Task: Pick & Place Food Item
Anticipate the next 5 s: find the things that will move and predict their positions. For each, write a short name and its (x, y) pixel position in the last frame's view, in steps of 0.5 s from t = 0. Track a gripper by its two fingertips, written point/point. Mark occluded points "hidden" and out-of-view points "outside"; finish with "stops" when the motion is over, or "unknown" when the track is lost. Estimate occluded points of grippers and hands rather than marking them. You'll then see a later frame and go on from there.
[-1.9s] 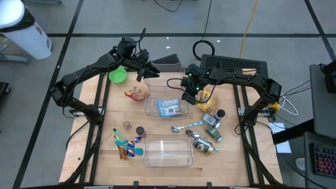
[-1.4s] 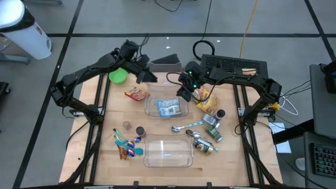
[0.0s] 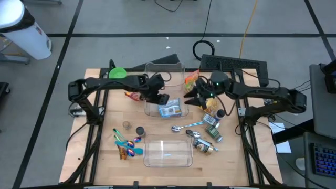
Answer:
robot's left gripper: (159, 104)/(164, 105) (158, 104)/(164, 105) (159, 104)/(164, 105) (159, 105)/(164, 108) (160, 102)/(163, 106) (161, 106)/(163, 110) (160, 105)/(162, 110) (160, 105)/(162, 111) (161, 108)/(161, 109) (162, 106)/(162, 106) (171, 104)/(171, 104)

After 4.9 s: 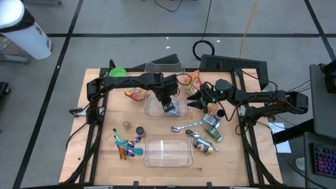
blue snack bag: (173, 107) (178, 106) (182, 105) stops
robot's left gripper: (169, 104)/(169, 104) (177, 101)/(177, 101) (182, 97)/(182, 97) (183, 96)/(183, 96) (183, 95)/(183, 95) (183, 95)/(183, 95) (184, 95)/(184, 95) (184, 95)/(184, 95) (184, 95)/(184, 95) (186, 95)/(186, 95) (189, 96)/(189, 96)

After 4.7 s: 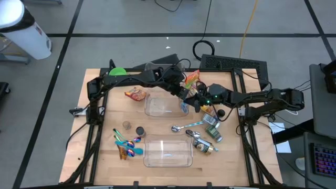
blue snack bag: (183, 105) (182, 105) (181, 105) (175, 102) (169, 101) (169, 102) (171, 103) (174, 106) (178, 109) stops
robot's left gripper: (187, 94)/(187, 94) (188, 96)/(189, 96) (185, 88)/(187, 89) (170, 80)/(171, 83) (158, 92)/(159, 96) (158, 100)/(159, 105) (161, 99)/(161, 104) (166, 95)/(166, 100) (174, 90)/(174, 95) (177, 95)/(176, 100) (178, 96)/(178, 98)
robot's right gripper: (183, 101)/(184, 100) (181, 102)/(181, 102) (182, 104)/(182, 104) (178, 98)/(178, 98) (168, 98)/(168, 98) (168, 99)/(168, 99) (169, 96)/(169, 96) (178, 103)/(178, 103) (181, 107)/(181, 107) stops

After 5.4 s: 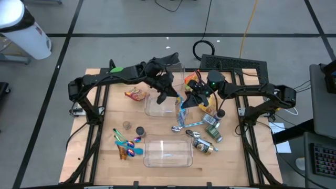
blue snack bag: (181, 110) (173, 103) (165, 93) (171, 93) (175, 93) (173, 91) (173, 90) (173, 88) (173, 89) (176, 93) (178, 96)
robot's left gripper: (178, 96)/(178, 96) (169, 92)/(169, 92) (167, 87)/(167, 87) (168, 83)/(168, 83) (170, 82)/(170, 82) (171, 81)/(171, 81) (170, 76)/(170, 77) (163, 65)/(165, 69) (146, 57)/(147, 62) (144, 64)/(144, 70) (150, 72)/(150, 78)
robot's right gripper: (181, 107)/(181, 107) (181, 92)/(180, 92) (178, 77)/(177, 76) (173, 84)/(174, 81) (172, 87)/(173, 83) (173, 88)/(173, 87) (173, 86)/(173, 86) (173, 85)/(173, 85) (174, 86)/(174, 86) (178, 92)/(178, 92) (179, 96)/(179, 96)

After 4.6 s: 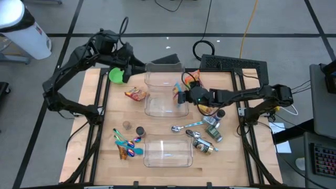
blue snack bag: (177, 93) (178, 97) (177, 99) (177, 101) (179, 103) (180, 104) (180, 106) (180, 106) (181, 106) stops
robot's left gripper: (146, 66)/(146, 72) (150, 73)/(151, 78) (152, 74)/(152, 79) stops
robot's right gripper: (179, 93)/(179, 93) (178, 95)/(178, 95) (177, 97)/(177, 97) (179, 99)/(179, 99) (179, 100)/(179, 100) (180, 102)/(180, 102) (180, 103)/(180, 103) (182, 103)/(182, 103) (182, 103)/(184, 103) (183, 102)/(185, 102) (185, 103)/(187, 103)

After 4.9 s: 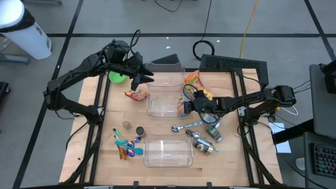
blue snack bag: (183, 106) (184, 107) (185, 107) (179, 107) (173, 107) (169, 108) stops
robot's left gripper: (154, 75)/(154, 80) (154, 74)/(154, 79) (154, 73)/(155, 78) (154, 73)/(155, 78) (151, 80)/(152, 86) (157, 102)/(159, 107) (160, 103)/(164, 106) (157, 107)/(162, 109) (156, 106)/(161, 108) (159, 105)/(164, 108) (156, 93)/(159, 97)
robot's right gripper: (184, 103)/(186, 103) (188, 100)/(189, 99) (190, 102)/(192, 101) (188, 100)/(189, 98) (193, 93)/(195, 92) (198, 90)/(200, 89) (197, 97)/(198, 95) (194, 101)/(195, 99) stops

